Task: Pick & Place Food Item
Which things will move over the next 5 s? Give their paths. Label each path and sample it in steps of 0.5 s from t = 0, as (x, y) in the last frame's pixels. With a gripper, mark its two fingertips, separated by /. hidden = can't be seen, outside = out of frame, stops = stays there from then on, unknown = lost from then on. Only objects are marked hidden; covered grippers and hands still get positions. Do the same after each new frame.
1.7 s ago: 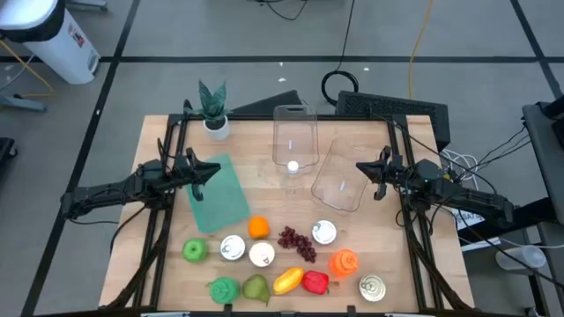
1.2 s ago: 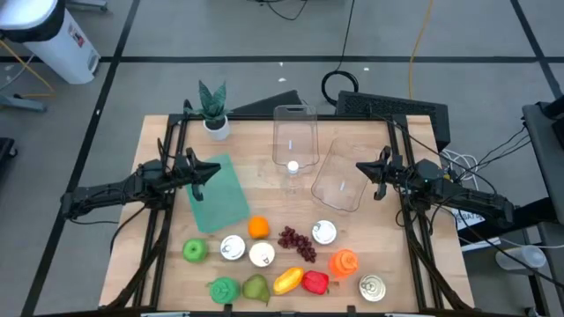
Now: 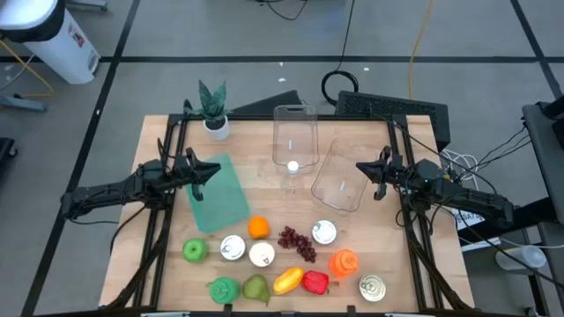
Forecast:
robot's right gripper: (353, 168)/(353, 168) (353, 168)/(353, 168) (353, 168)/(353, 168) (353, 168)/(353, 168) (353, 168)/(353, 168) (354, 166)/(354, 166) (354, 167)/(354, 167) (358, 167)/(358, 167) (349, 175)/(349, 175) (353, 190)/(352, 187) (356, 233)/(346, 212)

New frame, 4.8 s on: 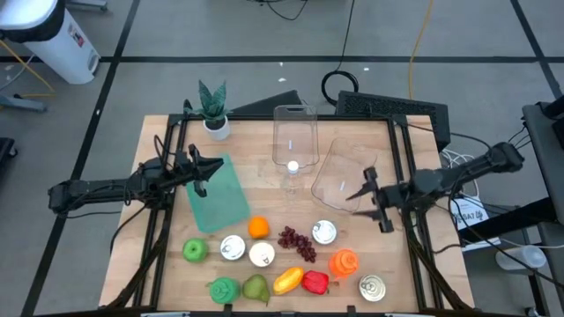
robot's right gripper: (351, 213)/(347, 200) (364, 254)/(348, 227) (356, 264)/(340, 238) (353, 267)/(337, 242) (350, 263)/(336, 237) (347, 260)/(334, 234) (349, 261)/(336, 234) (344, 230)/(339, 199) (315, 194)/(318, 166) (300, 176)/(304, 151) (295, 167)/(298, 142)

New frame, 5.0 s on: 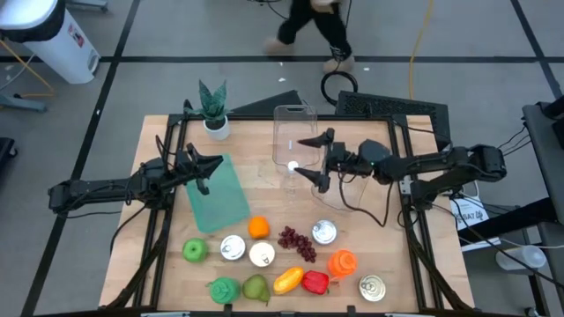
clear plastic bottle with white cap: (292, 180) (292, 179) (293, 178) (312, 167) (336, 154) (343, 151) (342, 154) (346, 157) stops
robot's right gripper: (295, 167)/(298, 142) (281, 170)/(286, 146) (281, 170)/(285, 149) (286, 166)/(287, 158) (321, 145)/(322, 136) (338, 132)/(341, 123) (333, 136)/(336, 128) (340, 136)/(344, 130) (338, 141)/(342, 134) (338, 140)/(348, 126) (345, 166)/(347, 140)

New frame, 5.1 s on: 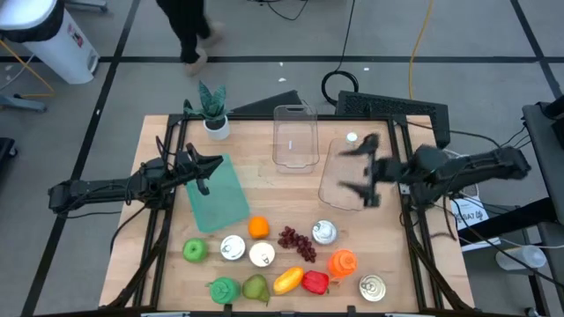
bunch of red grapes: (298, 244) (298, 244) (298, 244) (298, 244) (298, 244) (298, 244) (298, 244) (298, 244) (298, 244) (300, 242) (296, 231)
robot's left gripper: (223, 157)/(224, 160) (223, 157)/(224, 160) (222, 157)/(223, 159) (222, 156)/(223, 158) (222, 161)/(222, 164) (275, 189)/(274, 193) (305, 223)/(304, 236) (296, 218)/(295, 241) (294, 223)/(293, 244) (296, 225)/(295, 241) (295, 221)/(295, 224)
robot's right gripper: (335, 183)/(335, 157) (299, 212)/(299, 204) (321, 214)/(321, 213) (358, 203)/(358, 203) (353, 188)/(353, 188) stops

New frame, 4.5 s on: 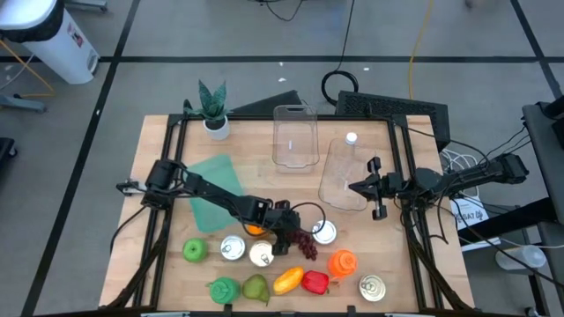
bunch of red grapes: (300, 242) (296, 231) (283, 200) (246, 181) (230, 175) (234, 168) (259, 135) (300, 115) (293, 118) (294, 119) (299, 128)
robot's left gripper: (296, 225)/(295, 241) (295, 221)/(295, 224) (278, 189)/(278, 193) (236, 166)/(237, 169) (227, 168)/(228, 170) (229, 165)/(229, 167) (254, 123)/(256, 126) (293, 111)/(295, 113) (281, 114)/(283, 116) (286, 117)/(288, 118) (292, 124)/(295, 125)

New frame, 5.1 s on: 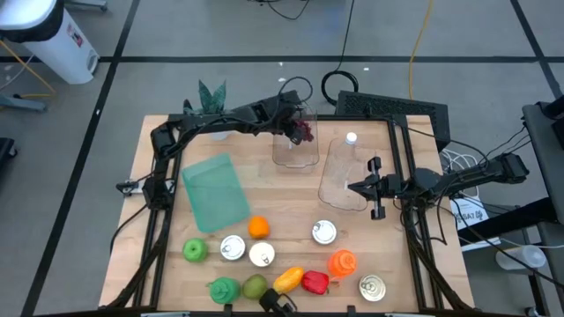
clear plastic bottle with white cap: (346, 158) (346, 158) (346, 158) (346, 158) (346, 158) (346, 158) (346, 158) (346, 158) (346, 158) (343, 159) (324, 167)
robot's left gripper: (293, 124)/(296, 126) (291, 120)/(300, 127) (286, 117)/(293, 127) (230, 131)/(231, 134) (226, 161)/(227, 164) stops
robot's right gripper: (349, 186)/(349, 186) (349, 186)/(349, 186) (348, 186)/(348, 186) (348, 186)/(348, 186) (348, 186)/(348, 186) (345, 189)/(345, 189) (347, 208)/(347, 208) (314, 221)/(314, 221) (311, 232)/(311, 232) (316, 225)/(316, 225) (314, 233)/(314, 233)

